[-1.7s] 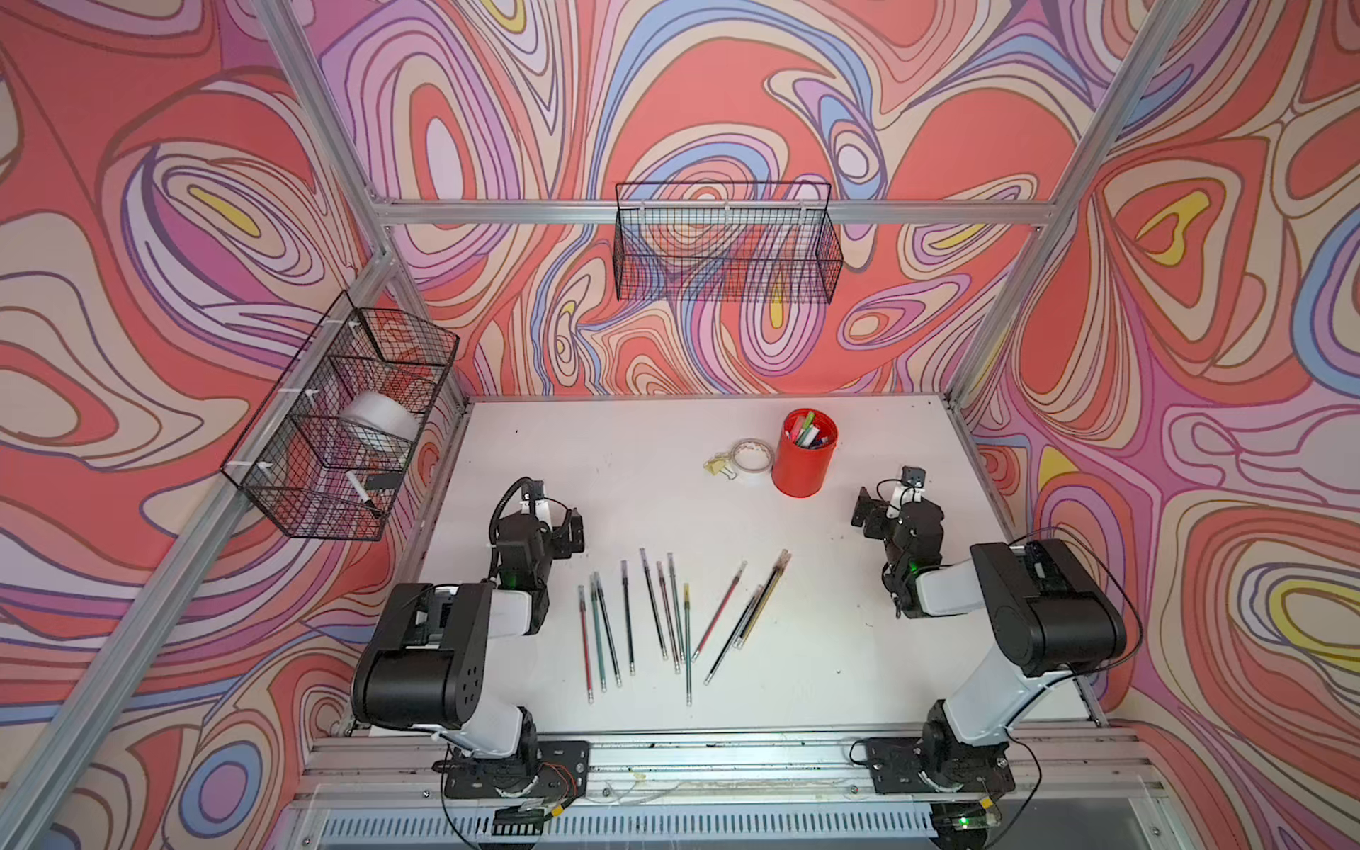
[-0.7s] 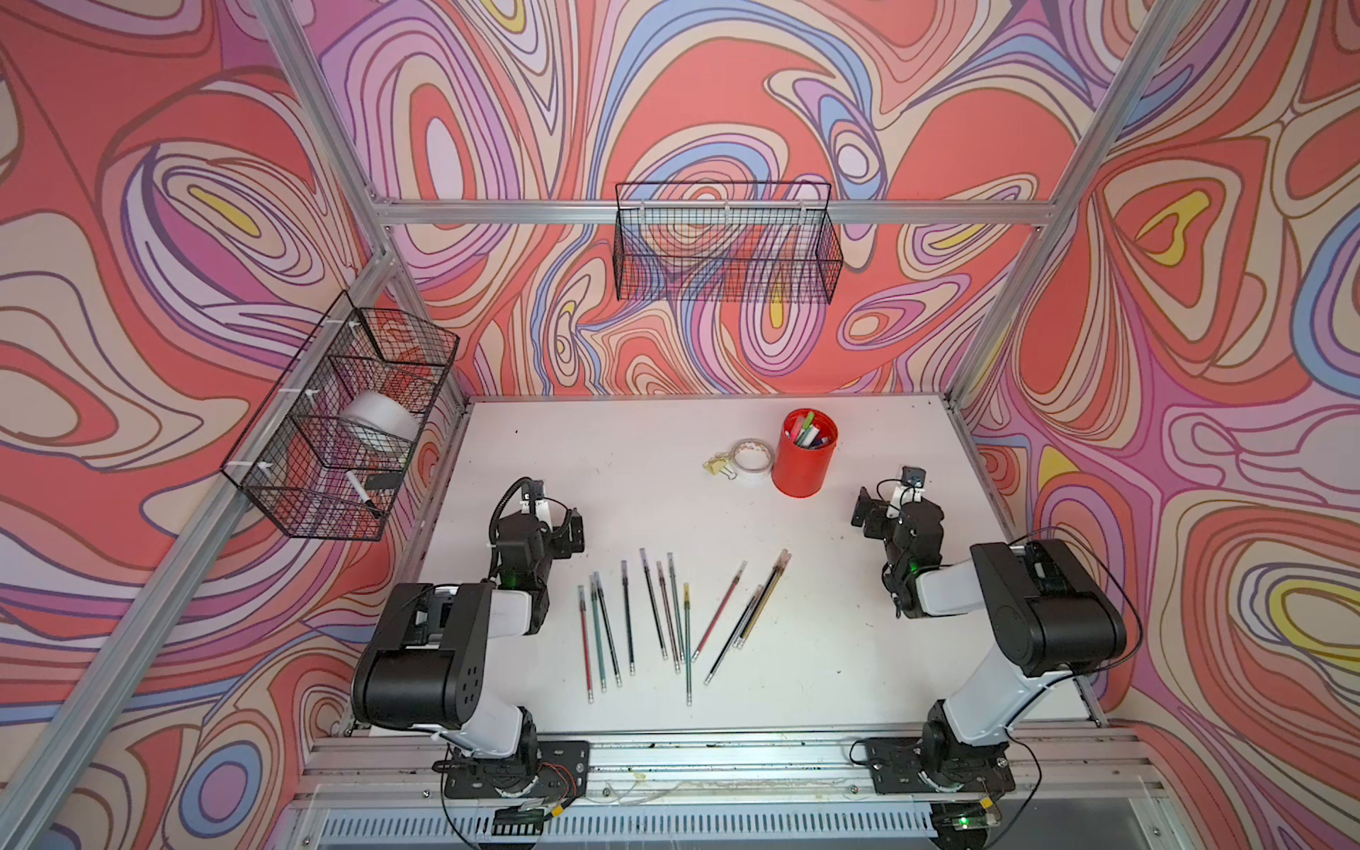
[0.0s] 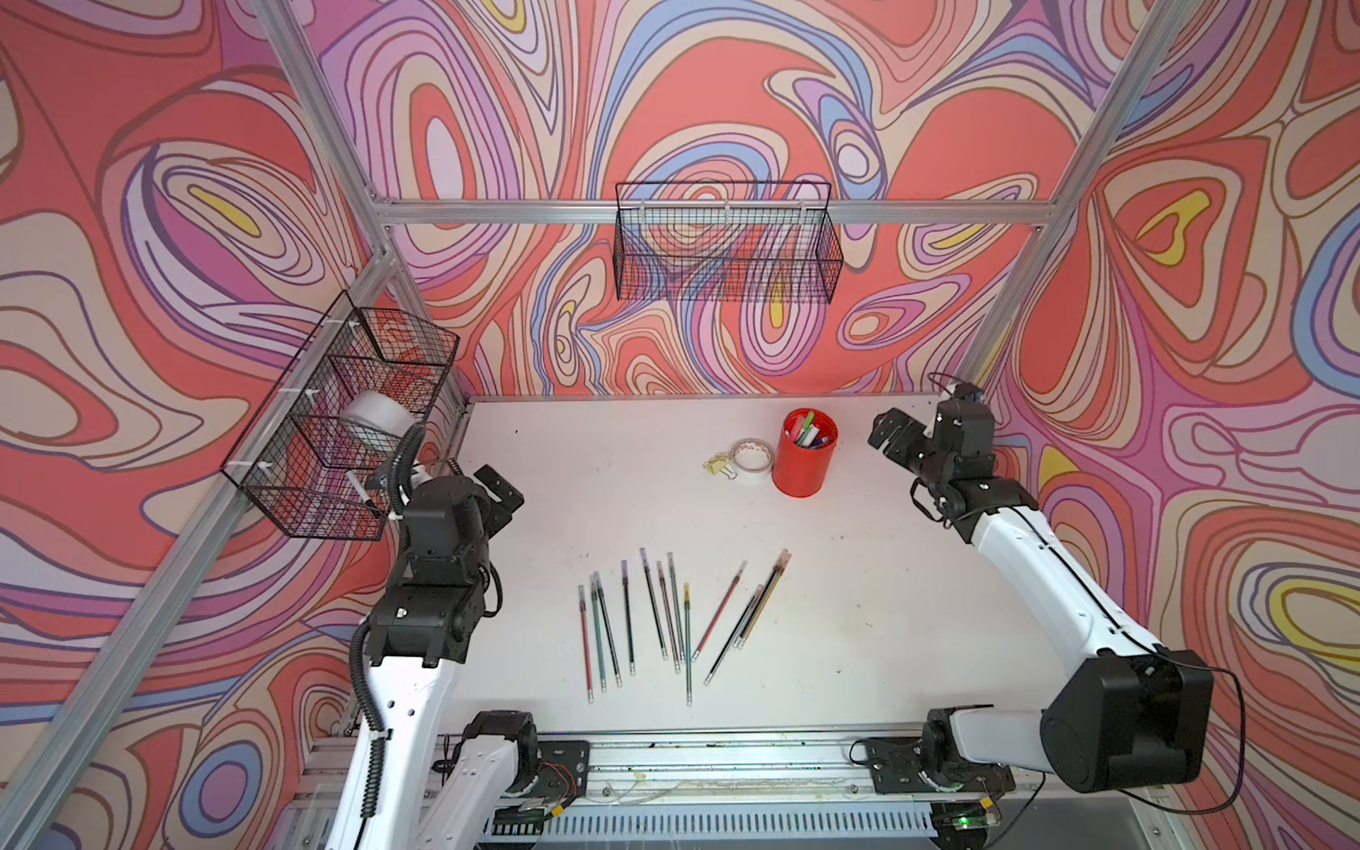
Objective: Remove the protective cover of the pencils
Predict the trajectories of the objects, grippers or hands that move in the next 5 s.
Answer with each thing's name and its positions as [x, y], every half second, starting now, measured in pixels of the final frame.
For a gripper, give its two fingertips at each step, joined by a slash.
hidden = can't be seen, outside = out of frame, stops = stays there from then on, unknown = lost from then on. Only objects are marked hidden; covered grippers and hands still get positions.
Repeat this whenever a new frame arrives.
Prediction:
robot's left gripper: [440, 516]/[490, 472] [474, 620]/[518, 569] [498, 633]/[537, 585] [494, 633]/[525, 585] [494, 622]/[525, 577] [492, 623]/[524, 579] [492, 626]/[524, 580] [491, 623]/[524, 578] [493, 623]/[525, 578] [499, 617]/[530, 572] [509, 609]/[539, 564]
robot's right gripper: [874, 422]/[917, 447] [764, 500]/[794, 511] [567, 654]/[586, 650] [559, 679]/[575, 675] [569, 668]/[581, 664] [578, 667]/[592, 663] [575, 659]/[586, 657] [591, 650]/[598, 649] [600, 645]/[605, 644] stops

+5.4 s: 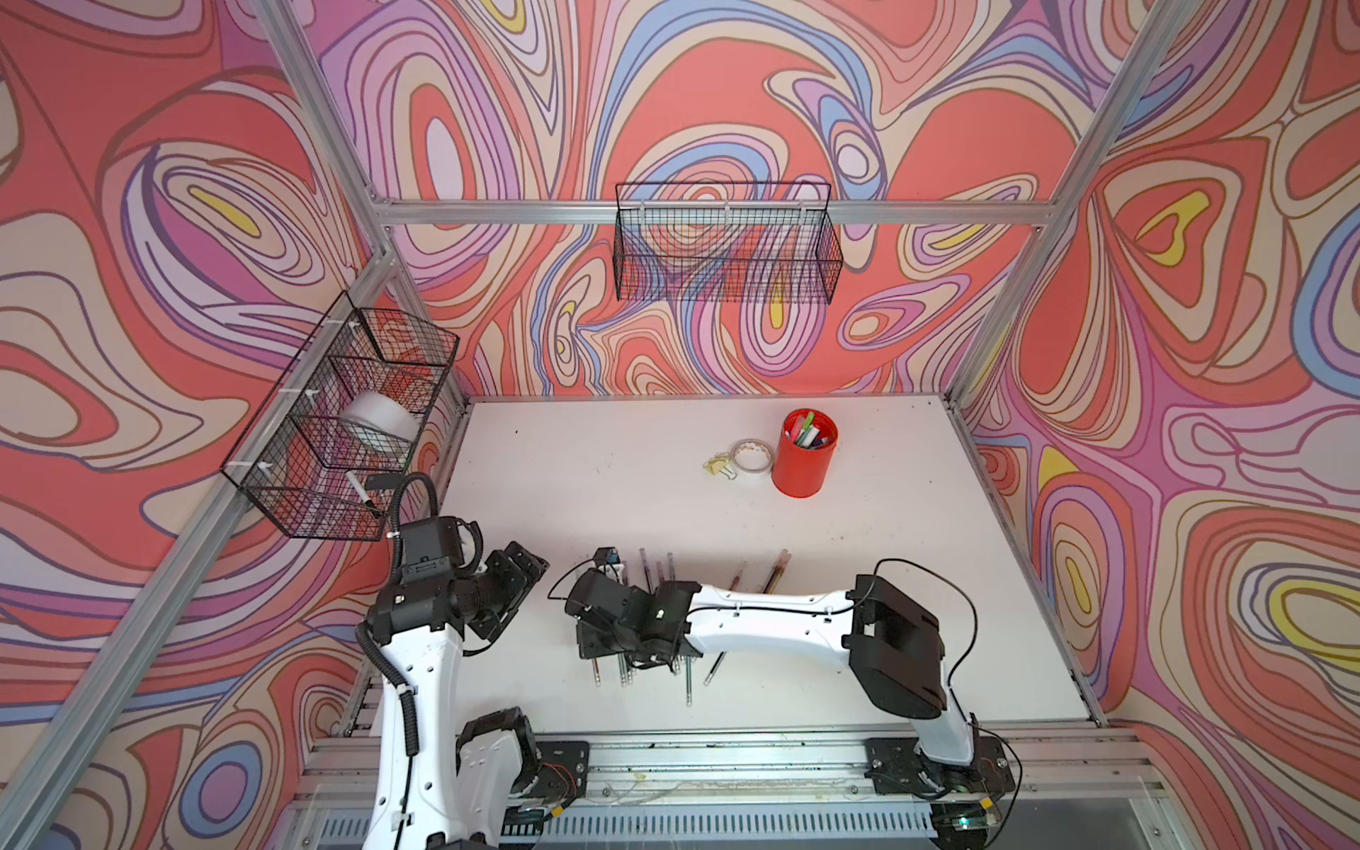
red pencil: [591, 635] [570, 637] [563, 644] [563, 644] [563, 644] [567, 642] [568, 641] [558, 645] [571, 643] [581, 640] [581, 637]
clear cap of red pencil: hidden [557, 580] [546, 582] [546, 582] [545, 582] [543, 581] [539, 570] [534, 552] [530, 555] [530, 567] [533, 572]
robot's left gripper: [517, 606]/[545, 564] [530, 593]/[553, 559] [532, 586]/[552, 559] [542, 586]/[560, 567] [543, 585]/[557, 572] [541, 582]/[545, 578] [547, 577]/[551, 574] [534, 539]/[538, 536] [527, 555]/[531, 552] [532, 562]/[536, 559] [535, 569]/[539, 566]
robot's right gripper: [586, 633]/[588, 633] [566, 650]/[567, 650] [561, 647]/[562, 646] [559, 646]/[561, 645] [559, 646]/[560, 645] [558, 644]/[562, 642] [553, 640]/[555, 640] [543, 643]/[545, 643] [571, 652]/[574, 651] [574, 644]/[576, 643] [579, 644]/[581, 643]

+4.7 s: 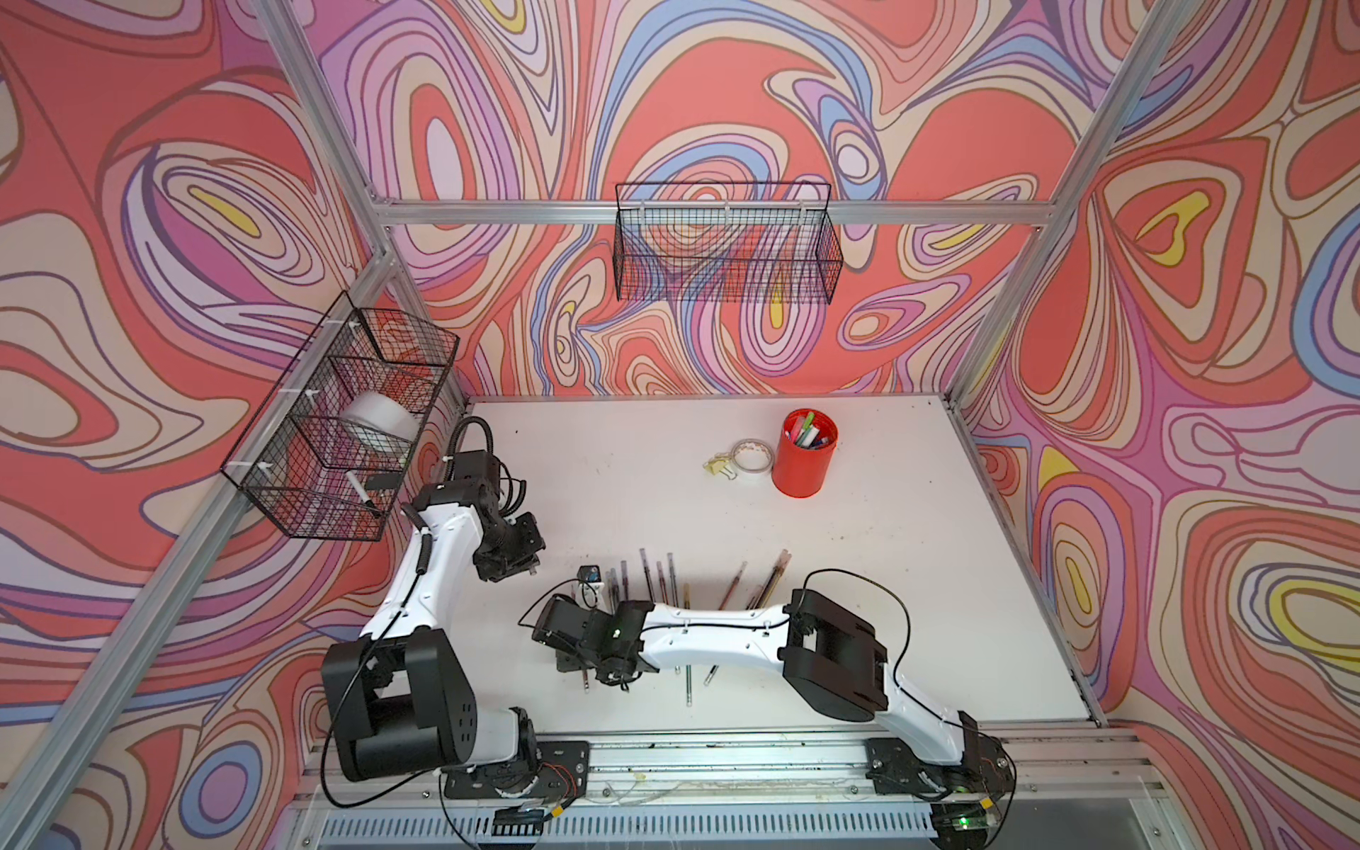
clear cap of red pencil: [531, 569] [533, 574] [535, 571] [537, 567] [547, 566] [558, 567] [565, 567] hidden hidden hidden hidden
robot's left gripper: [533, 564]/[538, 562] [534, 571]/[538, 569] [534, 562]/[539, 560] [537, 566]/[541, 564] [552, 572]/[556, 570] [555, 578]/[563, 574] [553, 581]/[572, 572] stops
robot's right gripper: [575, 644]/[577, 643] [578, 640]/[581, 639] [571, 638]/[580, 637] [569, 637]/[582, 636] [576, 623]/[592, 621] [593, 617]/[609, 615] [576, 617]/[592, 615] [554, 583]/[568, 582] [549, 576]/[561, 575] [560, 574]/[567, 573] [562, 575]/[572, 574]

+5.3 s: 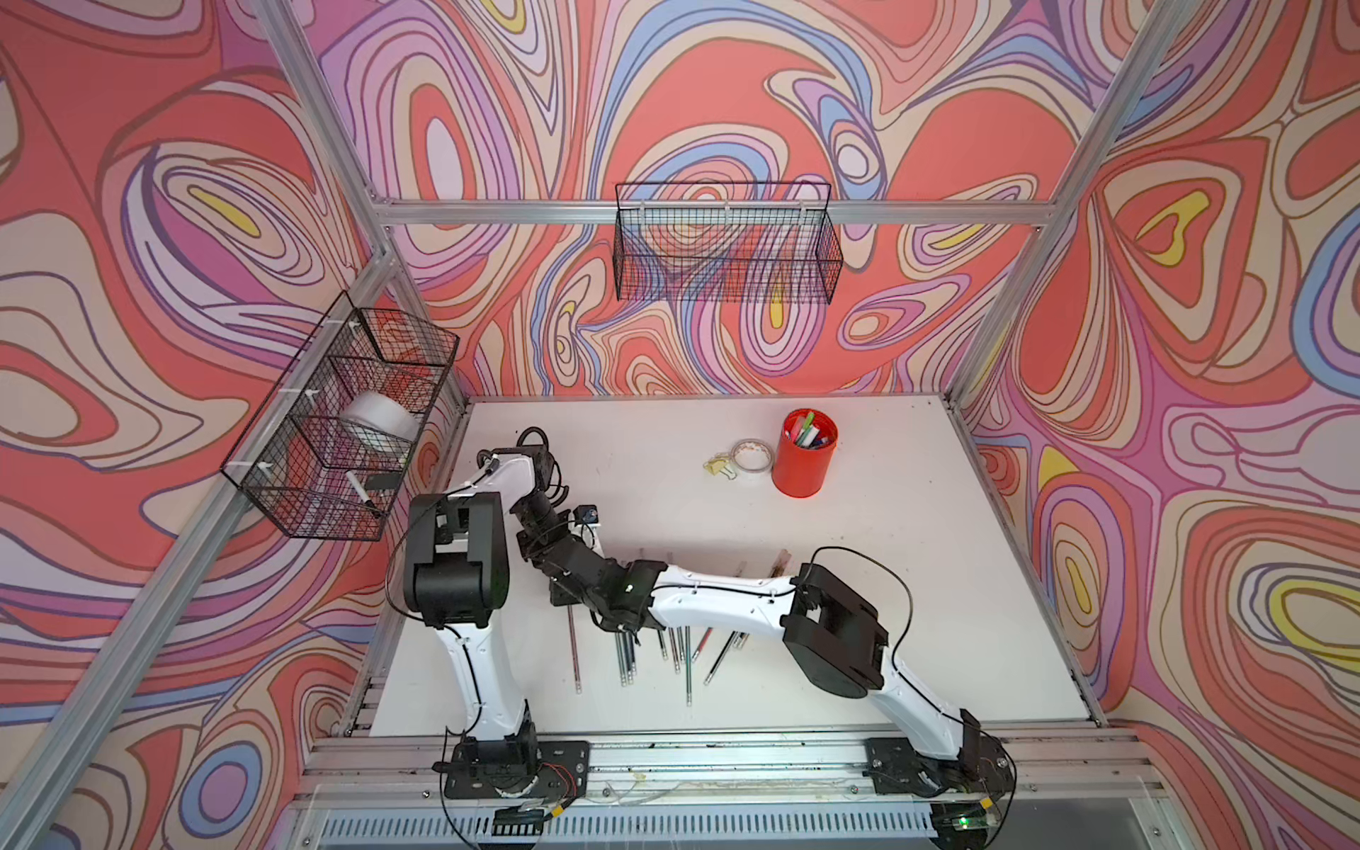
robot's left gripper: [558, 572]/[579, 561] [542, 539]/[569, 524] [498, 559]/[541, 541] [492, 561]/[539, 542] [492, 561]/[538, 542] [491, 561]/[537, 542] [490, 561]/[536, 542] [493, 559]/[538, 540] [510, 543]/[555, 517] [533, 545]/[572, 515] [550, 555]/[580, 529]
robot's right gripper: [555, 570]/[568, 569] [595, 605]/[607, 604] [599, 615]/[611, 613] [603, 624]/[613, 622] [607, 627]/[615, 625] [610, 631]/[618, 630] [613, 633]/[619, 632] [612, 633]/[615, 633] [607, 636]/[609, 635] [599, 622]/[601, 622] [589, 613]/[591, 613]

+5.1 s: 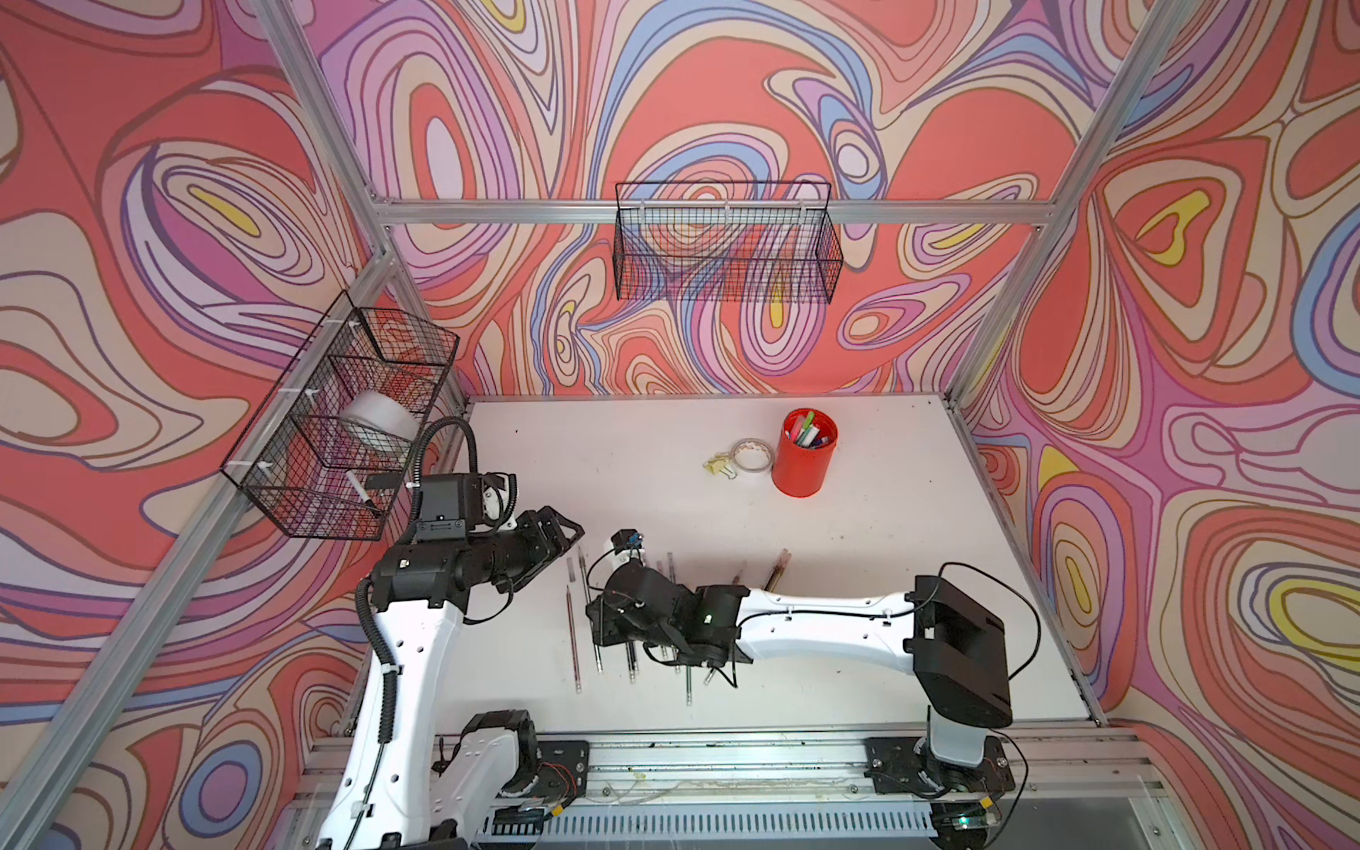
green pencil: [591, 618] [583, 620] [572, 620] [564, 620] [572, 621] [585, 624] [590, 627] [595, 631] [597, 644] [601, 642] [591, 648]
clear cap of green pencil: [580, 559] [572, 560] [561, 562] [555, 562] [561, 559] [562, 549] [558, 530] [560, 517] [584, 529] [589, 544] [589, 559]
robot's left gripper: [553, 556]/[582, 531] [562, 554]/[584, 537] [557, 554]/[585, 533] [566, 551]/[585, 537] [571, 548]/[575, 545] [572, 548]/[576, 546] [555, 513]/[559, 511] [564, 513]/[568, 512] [590, 526]/[594, 525] [590, 543]/[594, 542] [591, 558]/[595, 558]
robot's right gripper: [587, 612]/[588, 611] [573, 618]/[575, 618] [570, 618]/[571, 618] [562, 620]/[564, 620] [563, 619]/[567, 618] [564, 616]/[566, 616] [567, 622]/[569, 621] [586, 633]/[588, 632] [590, 649]/[592, 648] stops

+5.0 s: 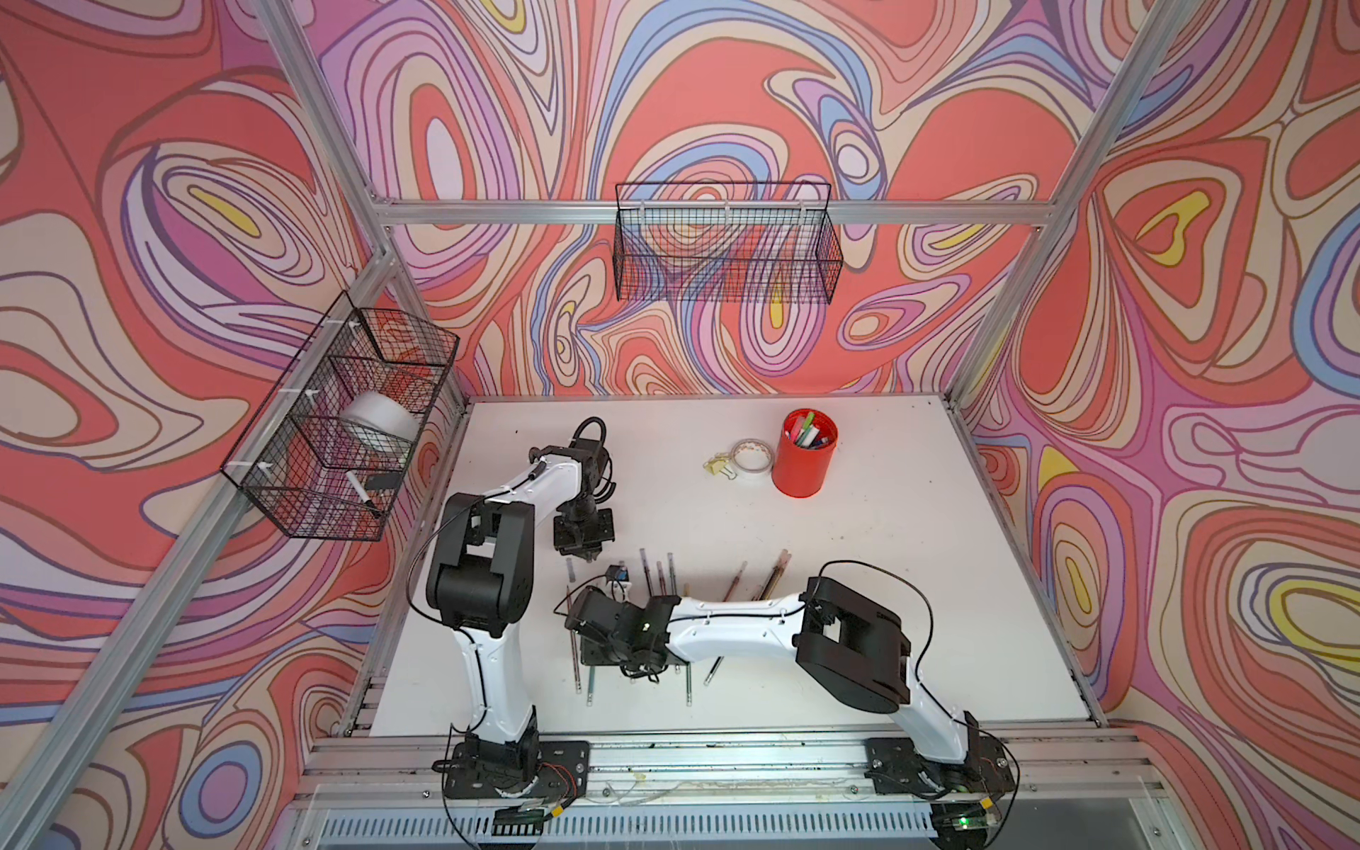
robot's left gripper: [591, 558]/[595, 558] [589, 562]/[594, 561] [584, 563]/[596, 561] [582, 563]/[598, 561] [580, 561]/[600, 558] [560, 529]/[587, 526] [492, 536]/[536, 524] [504, 564]/[552, 553] stops
robot's right gripper: [592, 646]/[599, 646] [589, 645]/[598, 645] [596, 642]/[602, 641] [589, 636]/[594, 635] [589, 627]/[594, 627] [582, 625]/[589, 624] [592, 613]/[603, 612] [607, 618]/[618, 616] [616, 623]/[627, 622] stops

